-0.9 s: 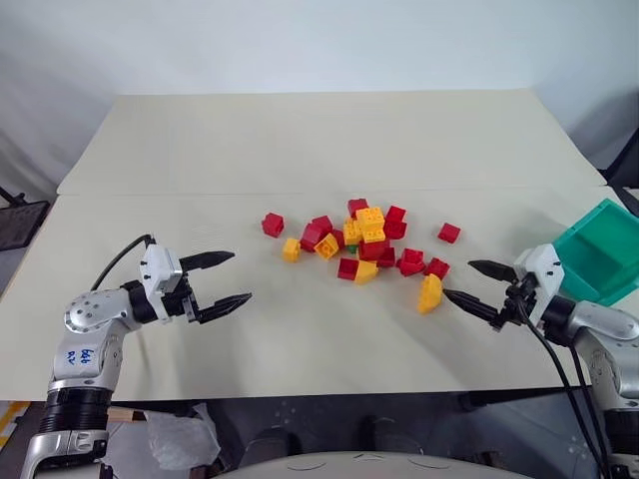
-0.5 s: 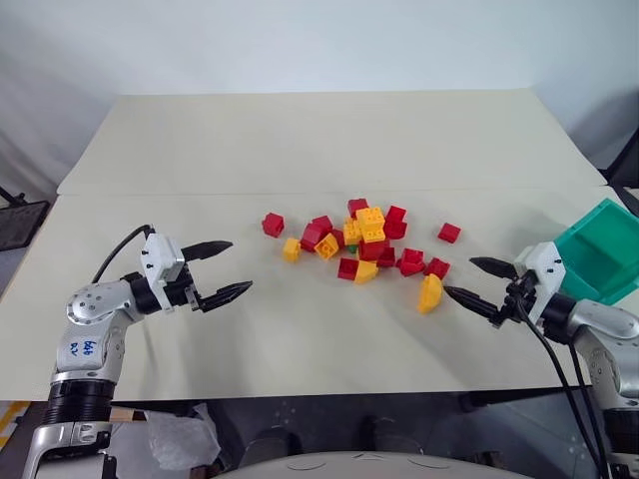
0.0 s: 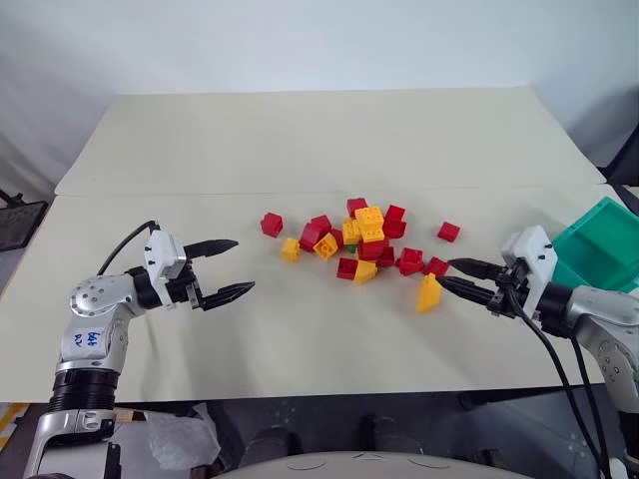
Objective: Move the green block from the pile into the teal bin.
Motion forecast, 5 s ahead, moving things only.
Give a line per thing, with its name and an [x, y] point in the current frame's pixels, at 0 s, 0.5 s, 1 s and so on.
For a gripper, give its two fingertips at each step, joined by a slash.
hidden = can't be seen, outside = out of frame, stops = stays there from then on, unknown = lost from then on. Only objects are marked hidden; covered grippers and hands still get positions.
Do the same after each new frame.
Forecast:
green block: [353, 243] [350, 242] [350, 240] [349, 239] [348, 237] [347, 238] [345, 238] [340, 240] [343, 247] [346, 249] [396, 231]
stepped yellow block: [370, 224] [367, 222] [389, 206] [410, 190] [428, 179] hidden hidden hidden hidden hidden hidden
small yellow block: [365, 271] [362, 270] [360, 270] [357, 270] [354, 269] [354, 271] [353, 271] [351, 272] [361, 288] [365, 292] [368, 293]
small red block: [347, 268] [344, 267] [342, 267] [339, 267] [336, 267] stops
left gripper: [239, 242]/[256, 283] [245, 236]/[257, 281] [246, 232]/[258, 279] [247, 229]/[259, 277] [250, 228]/[263, 275] [247, 233]/[261, 282] [243, 237]/[258, 285] [242, 237]/[257, 285] [243, 239]/[258, 288] [244, 236]/[260, 285] [269, 223]/[285, 274]
right gripper: [447, 261]/[434, 277] [338, 247]/[338, 250] [344, 233]/[344, 236] [349, 218]/[350, 221] [352, 215]/[350, 226] [347, 221]/[352, 247] [342, 226]/[351, 260] [338, 228]/[349, 262] [340, 238]/[352, 274] [341, 239]/[350, 276] [391, 223]/[394, 252]

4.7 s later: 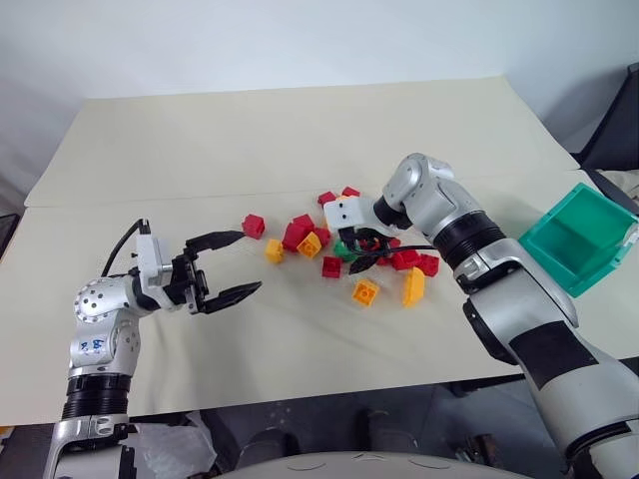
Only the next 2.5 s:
green block: [346, 249] [429, 220] [511, 191] [574, 197] [579, 222] [580, 242]
small red block: [330, 266] [335, 269] [340, 271] stops
left gripper: [246, 234]/[263, 283] [285, 216]/[300, 267] [325, 199]/[337, 251] [365, 193]/[376, 244] [377, 195]/[388, 245] [384, 197]/[396, 246]
right gripper: [342, 239]/[348, 273] [423, 212]/[425, 238] [503, 185]/[502, 202] [569, 185]/[563, 201] [581, 199]/[574, 218] [597, 200]/[585, 227]

